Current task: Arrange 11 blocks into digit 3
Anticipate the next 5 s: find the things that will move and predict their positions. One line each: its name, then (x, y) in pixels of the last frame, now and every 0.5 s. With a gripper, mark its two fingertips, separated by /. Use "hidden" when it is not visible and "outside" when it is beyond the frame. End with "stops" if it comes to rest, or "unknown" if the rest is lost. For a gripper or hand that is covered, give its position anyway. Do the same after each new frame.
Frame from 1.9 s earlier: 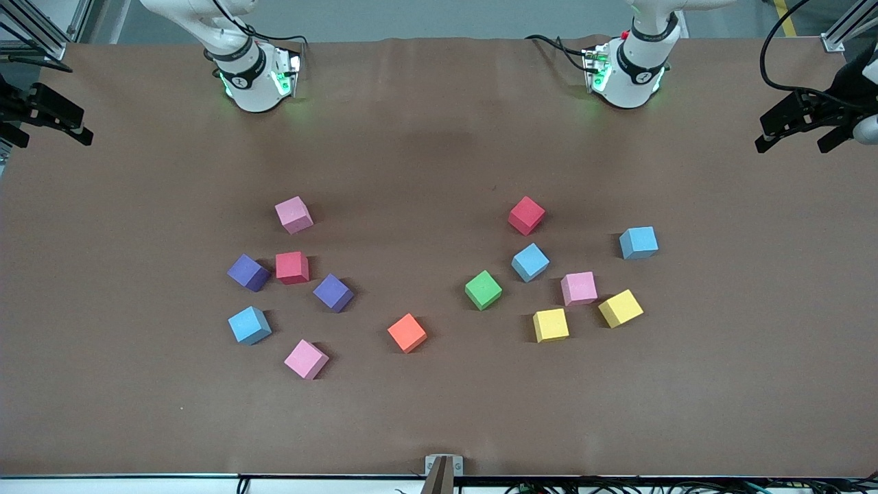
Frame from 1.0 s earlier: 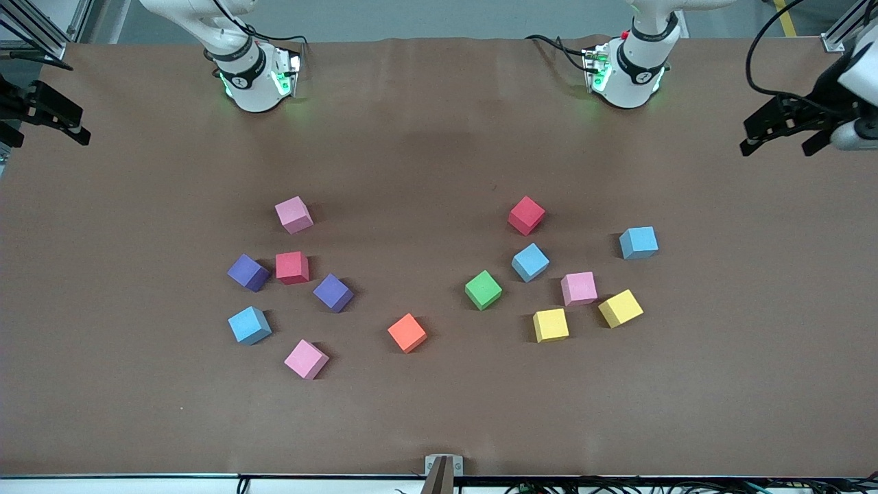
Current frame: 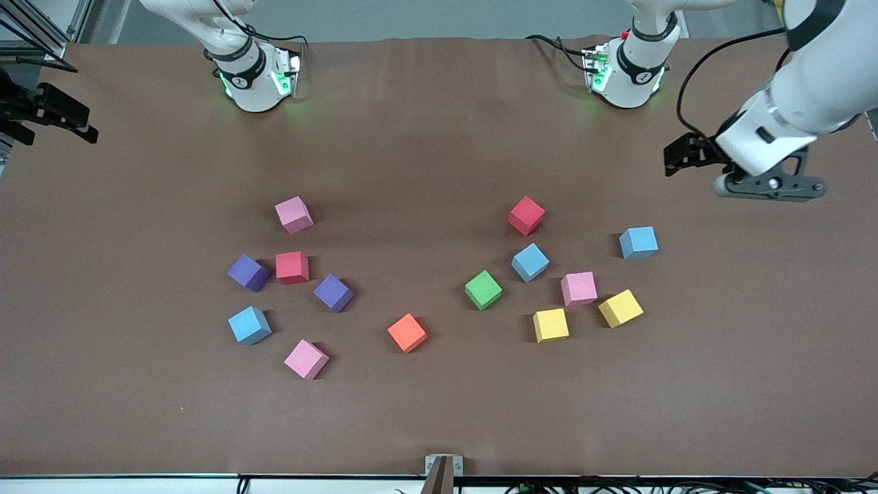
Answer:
robot's left gripper: (667, 173)/(720, 176) (603, 187)/(650, 192) (578, 199)/(621, 203) (586, 209)/(630, 213) (573, 187)/(617, 193) (580, 175)/(624, 181) stops
robot's right gripper: (36, 140)/(95, 138) (34, 142)/(94, 140) (55, 183)/(111, 181) (65, 221)/(119, 220) (66, 229)/(120, 229) (66, 229)/(120, 228) (66, 228)/(121, 228) (67, 227)/(121, 227) (67, 227)/(121, 227) (69, 226)/(122, 226) (76, 225)/(128, 226)

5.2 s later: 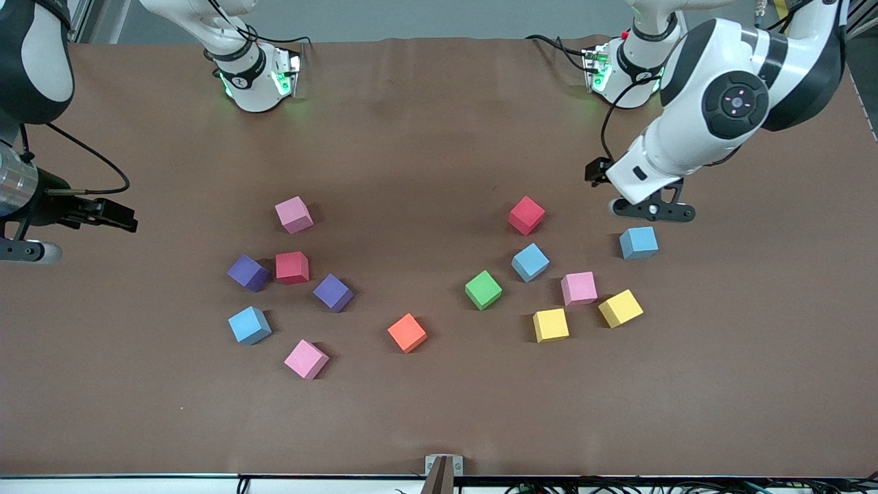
red cube: (527, 215) (527, 215) (527, 215) (527, 215) (527, 215) (527, 215) (525, 215) (507, 205) (467, 173) (450, 158) (446, 157)
purple cube: (333, 292) (333, 292) (333, 292) (333, 292) (333, 292) (333, 292) (333, 292) (335, 289) (340, 273) (327, 251) (327, 222)
robot's left gripper: (594, 183)/(640, 187) (597, 187)/(641, 191) (575, 185)/(618, 184) (530, 209)/(562, 189) (516, 213)/(541, 190) (516, 222)/(537, 197) (520, 220)/(534, 205) (492, 203)/(508, 193) (453, 170)/(471, 166) (441, 153)/(460, 152) (437, 151)/(457, 151)
robot's right gripper: (81, 224)/(133, 227) (143, 240)/(190, 250) (252, 263)/(289, 283) (298, 273)/(329, 297) (305, 278)/(331, 302) (311, 279)/(336, 303) (318, 281)/(342, 303) (326, 286)/(342, 300) (332, 267)/(346, 284) (323, 242)/(335, 261) (320, 212)/(328, 232)

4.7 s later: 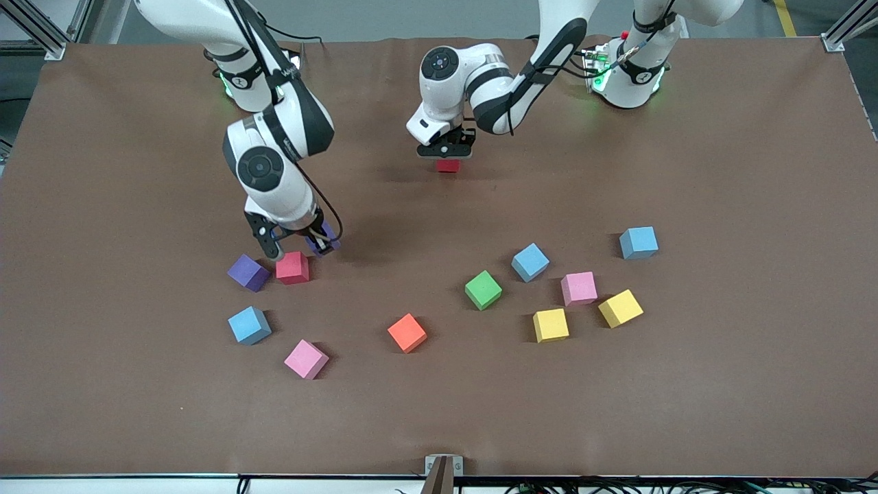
purple cube: (322, 237) (331, 211) (348, 202) (370, 183) (395, 154) (407, 150) (412, 156) (420, 154) stops
light blue cube: (530, 262) (530, 262) (530, 262) (530, 262) (530, 262) (530, 262) (530, 265) (517, 234) (499, 196) (477, 167) (469, 155)
robot's left gripper: (438, 152)/(457, 152) (430, 151)/(459, 151) (445, 169)/(479, 165) (496, 228)/(530, 214) (531, 268)/(562, 248) (519, 277)/(547, 255) (526, 274)/(541, 259) (523, 248)/(530, 230) (504, 203)/(503, 185) (480, 175)/(480, 158) (472, 165)/(473, 147)
robot's right gripper: (316, 228)/(326, 246) (328, 203)/(335, 223) (345, 193)/(347, 214) (369, 175)/(369, 195) (397, 141)/(397, 161) (406, 136)/(406, 156) (411, 145)/(410, 164) (421, 145)/(419, 164) stops

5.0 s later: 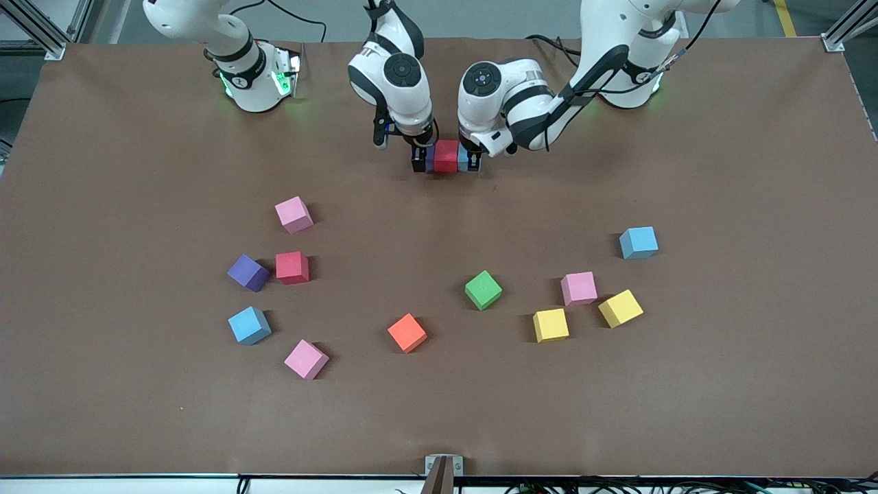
orange cube: (407, 332) (407, 332) (407, 332) (407, 332) (407, 332) (407, 332) (407, 332) (407, 332) (407, 332) (402, 328) (387, 298)
robot's left gripper: (472, 165)/(473, 147) (475, 169)/(477, 138) (487, 164)/(490, 131) (502, 210)/(513, 175) (514, 256)/(529, 222) (498, 284)/(517, 253) (483, 292)/(507, 265) (475, 295)/(499, 268) (475, 305)/(498, 278) (474, 303)/(492, 282) (489, 306)/(502, 290)
robot's right gripper: (423, 140)/(422, 167) (416, 142)/(415, 174) (403, 140)/(405, 173) (383, 160)/(395, 192) (354, 221)/(374, 252) (387, 263)/(407, 294) (402, 287)/(422, 319) (391, 308)/(413, 337) (391, 323)/(412, 352) (393, 320)/(406, 339) (382, 303)/(394, 323)

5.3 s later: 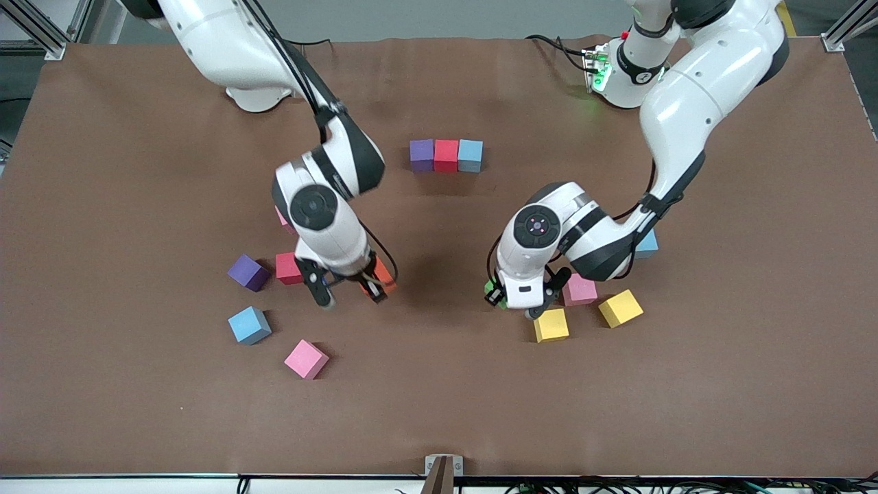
orange cube: (377, 279) (349, 199) (366, 169) (386, 169) (407, 181) (412, 173) hidden hidden hidden hidden (424, 176)
green cube: (502, 290) (510, 266) (505, 259) stops
robot's left gripper: (497, 298)/(511, 281) (506, 273)/(520, 256) (499, 266)/(514, 251) stops
robot's right gripper: (367, 275)/(380, 295) (340, 194)/(347, 214) (360, 163)/(363, 183) (376, 164)/(382, 183) (398, 180)/(413, 194) (402, 179)/(424, 180) (406, 180)/(427, 179) (410, 187)/(431, 187) stops

